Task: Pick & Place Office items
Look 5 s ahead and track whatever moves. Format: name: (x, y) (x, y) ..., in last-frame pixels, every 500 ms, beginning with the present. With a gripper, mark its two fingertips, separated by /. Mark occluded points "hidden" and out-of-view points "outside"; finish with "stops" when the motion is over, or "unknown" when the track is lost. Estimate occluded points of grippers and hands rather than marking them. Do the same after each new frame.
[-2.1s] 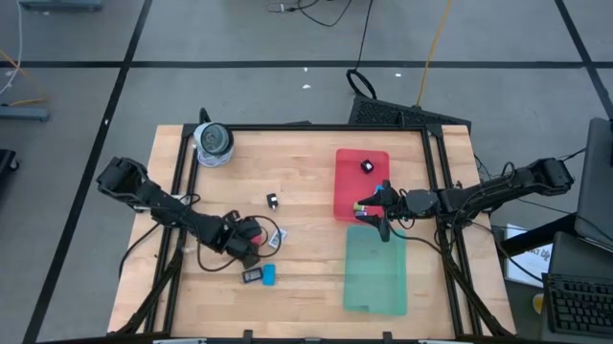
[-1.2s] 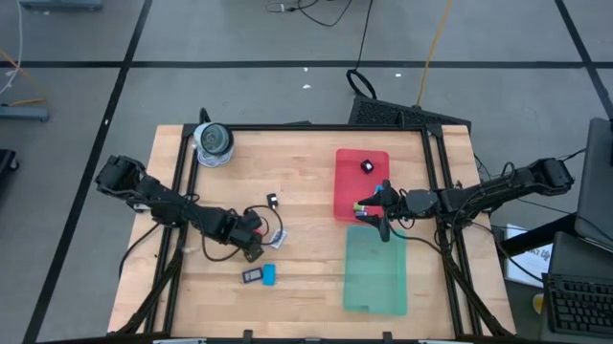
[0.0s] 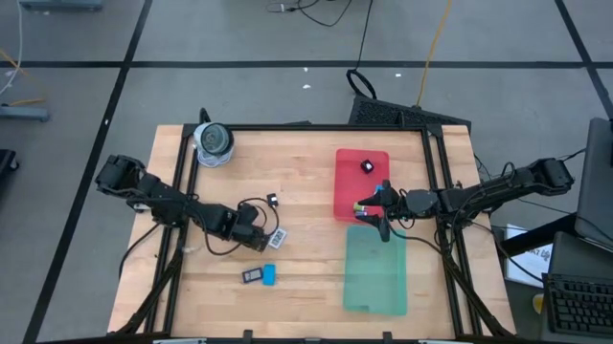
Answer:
small pink office item: hidden (284, 231) (307, 232) (317, 247) (319, 251) (320, 254) (320, 255) (320, 256) (323, 252) (344, 227) (355, 213)
robot's left gripper: (252, 231)/(259, 235) (282, 219)/(284, 230) (315, 230)/(314, 242) (323, 243)/(323, 251) (323, 253)/(323, 260) (324, 254)/(324, 261) (323, 255)/(323, 261) (325, 249)/(325, 259) (326, 226)/(322, 239) (325, 215)/(322, 234) (314, 202)/(316, 222)
robot's right gripper: (356, 216)/(357, 204) (351, 215)/(352, 204) (341, 229)/(339, 215) (328, 255)/(326, 239) (319, 255)/(317, 240) (318, 264)/(315, 249) (319, 262)/(316, 253) (319, 262)/(317, 253) (323, 260)/(320, 250) (349, 223)/(350, 213) (370, 198)/(372, 190)

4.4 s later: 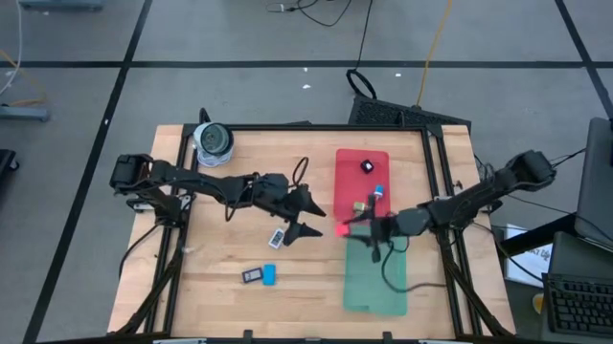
small pink office item: (342, 229) (353, 215) (363, 201) (369, 197) stops
small black and white office item: hidden hidden (272, 201) (272, 201) (272, 201) (272, 201) (272, 201) (272, 201) (275, 200) (277, 199) (303, 215)
robot's left gripper: (325, 216)/(322, 235) (317, 203)/(319, 224) (297, 191)/(299, 208) (292, 184)/(294, 201) (292, 185)/(294, 200) (291, 186)/(294, 201) (272, 195)/(281, 203) (263, 199)/(275, 204) (271, 200)/(282, 206) (273, 201)/(279, 205) (301, 213)/(305, 218)
robot's right gripper: (343, 234)/(343, 224) (368, 200)/(370, 192) (370, 198)/(373, 191) (370, 201)/(372, 194) (370, 196)/(374, 189) (364, 201)/(367, 189) (364, 207)/(365, 195) stops

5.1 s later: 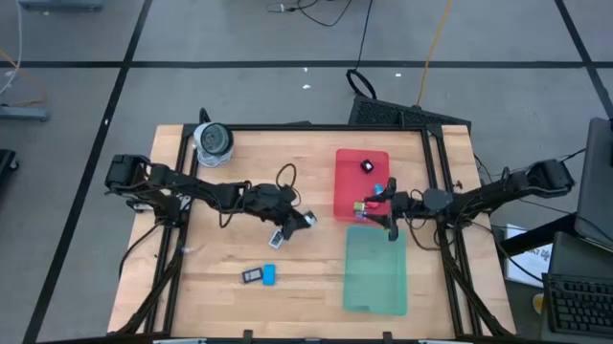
small black and white office item: (309, 219) (315, 227) (320, 235) (325, 242) (326, 243) (327, 245) (326, 246) (335, 238) (344, 225) (351, 210) (357, 193)
robot's left gripper: (307, 220)/(310, 225) (319, 233)/(320, 239) (323, 241)/(324, 247) (324, 243)/(324, 248) (324, 246)/(324, 251) (325, 246)/(325, 251) (327, 240)/(326, 249) (303, 235)/(294, 241) (275, 209)/(267, 222) (247, 195)/(241, 212) (242, 182)/(241, 197)
robot's right gripper: (362, 214)/(362, 201) (345, 241)/(344, 222) (328, 253)/(326, 235) (328, 251)/(326, 236) (328, 251)/(326, 237) (326, 252)/(324, 237) (327, 252)/(325, 242) (333, 241)/(332, 231) (351, 228)/(350, 217) (353, 215)/(354, 206) (356, 197)/(359, 190)

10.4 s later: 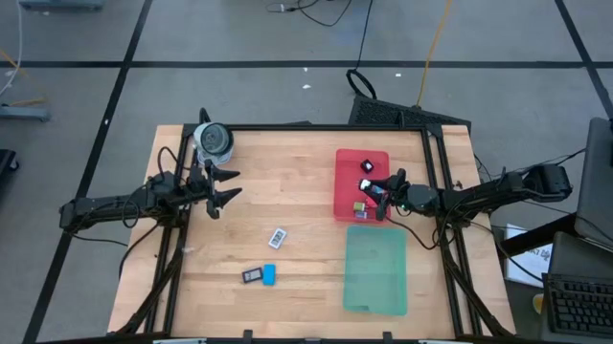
dark blue labelled eraser: (252, 275) (252, 275) (252, 275) (252, 275) (252, 275) (252, 275) (252, 275) (254, 275) (264, 270) (269, 258) (272, 253)
robot's left gripper: (240, 174)/(242, 189) (241, 175)/(242, 188) (240, 172)/(242, 188) (240, 172)/(241, 187) (240, 172)/(240, 182) (249, 205)/(244, 215) (254, 252)/(253, 265) (249, 273)/(251, 283) (254, 263)/(256, 272) (269, 258)/(270, 267) (265, 251)/(270, 261)
robot's right gripper: (363, 189)/(368, 181) (359, 198)/(361, 189) (370, 227)/(364, 218) (376, 234)/(368, 224) stops

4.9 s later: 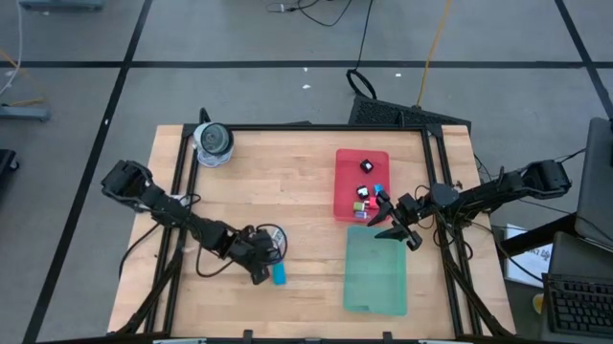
dark blue labelled eraser: (272, 254) (271, 247) (269, 247) hidden hidden hidden (294, 235) (313, 229) (320, 228) stops
robot's left gripper: (265, 253)/(268, 262) (265, 246)/(270, 262) (262, 234)/(265, 248) (265, 239)/(266, 254) (259, 244)/(260, 256) (261, 241)/(262, 251) (306, 228)/(306, 240) (317, 223)/(317, 235) (324, 219)/(325, 232) stops
robot's right gripper: (374, 235)/(367, 225) (374, 235)/(367, 225) (373, 236)/(367, 226) (373, 236)/(367, 226) (373, 236)/(366, 226) (373, 236)/(366, 226) (371, 232)/(365, 221) (346, 235)/(344, 220) (319, 239)/(319, 217) (316, 231)/(316, 214) (316, 232)/(316, 221)

